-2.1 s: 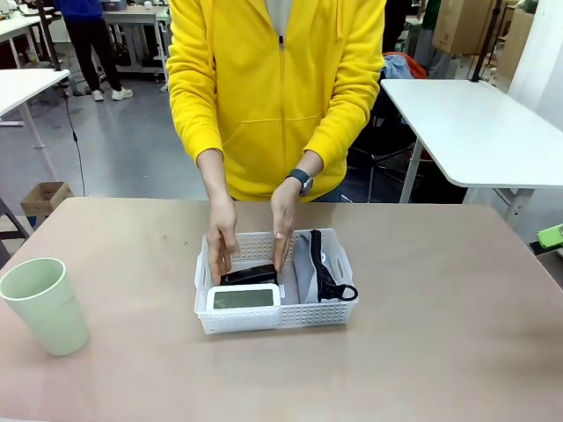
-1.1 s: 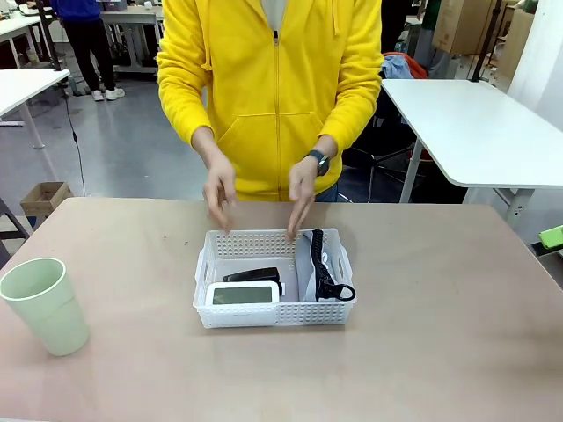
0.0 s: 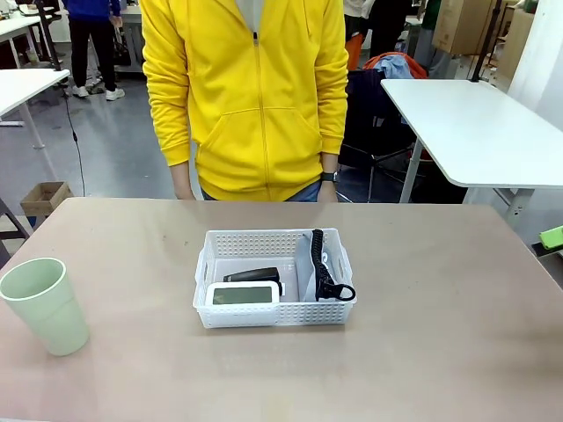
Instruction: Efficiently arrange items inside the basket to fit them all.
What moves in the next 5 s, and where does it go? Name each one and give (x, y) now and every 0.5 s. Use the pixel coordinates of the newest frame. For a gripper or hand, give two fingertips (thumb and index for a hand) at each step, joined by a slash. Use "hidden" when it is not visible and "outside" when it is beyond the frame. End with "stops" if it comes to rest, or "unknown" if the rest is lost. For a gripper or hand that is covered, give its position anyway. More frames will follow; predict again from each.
light green plastic cup: (47, 306) (47, 306) (47, 306) (47, 306) (47, 306) (47, 306) (47, 306) (47, 306) (47, 306) (51, 304) (63, 298)
hand on the left: (195, 213)/(190, 227) (204, 214)/(199, 228) (208, 214)/(203, 228) (219, 213)/(214, 226) (230, 212)/(224, 225) stops
hand on the right: (319, 214)/(324, 228) (323, 217)/(326, 231) (324, 216)/(327, 230) (332, 216)/(335, 230) (340, 215)/(343, 229) stops
robot's left gripper: outside outside outside outside/(7, 270) (15, 336)/(41, 300) (20, 339)/(47, 303) (24, 336)/(49, 299) (22, 337)/(47, 300) (28, 345)/(55, 307) (48, 351)/(77, 312) (58, 343)/(91, 305)

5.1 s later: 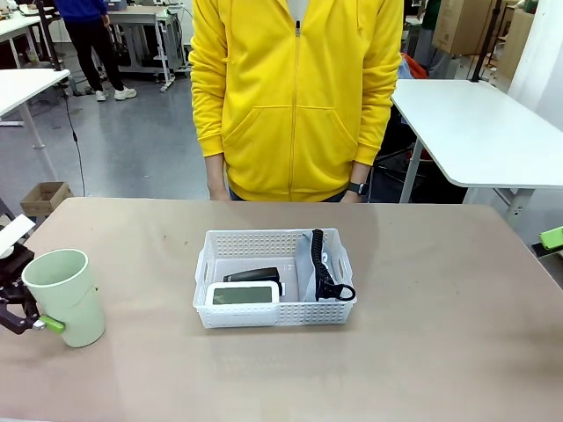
light green plastic cup: (66, 297) (71, 293) (75, 292) (66, 272) (49, 241) (32, 209) (35, 192) (32, 187) (106, 179) (181, 204) (210, 225)
robot's left gripper: (61, 332)/(94, 295) (65, 319)/(97, 283) (68, 306)/(100, 273) (69, 308)/(101, 278) (57, 306)/(73, 289) (15, 253)/(41, 216) (36, 201)/(57, 170) (26, 197)/(45, 165) (78, 181)/(99, 156) (196, 214)/(211, 195) (219, 243)/(230, 223)

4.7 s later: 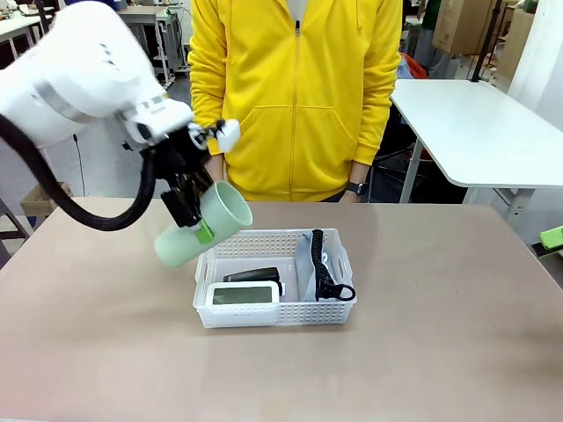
light green plastic cup: (205, 223) (213, 227) (238, 225) (260, 227) (264, 239) (258, 242) (253, 244) (252, 244) (251, 254) stops
robot's left gripper: (208, 236)/(221, 216) (219, 244)/(230, 224) (229, 243)/(237, 222) (273, 243)/(275, 225) (276, 255)/(278, 237) (269, 259)/(271, 239) (263, 262)/(264, 240) (263, 263)/(262, 240) (260, 260)/(260, 235) (259, 253)/(258, 227) (219, 211)/(210, 189)

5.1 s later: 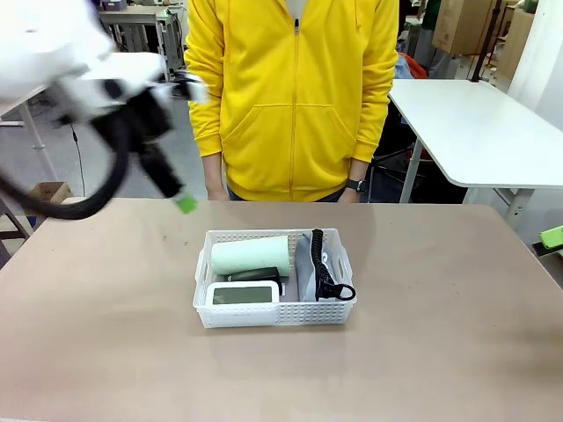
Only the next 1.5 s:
robot's left gripper: (193, 209)/(185, 188) (52, 207)/(51, 206) outside/(30, 234) outside/(16, 223)

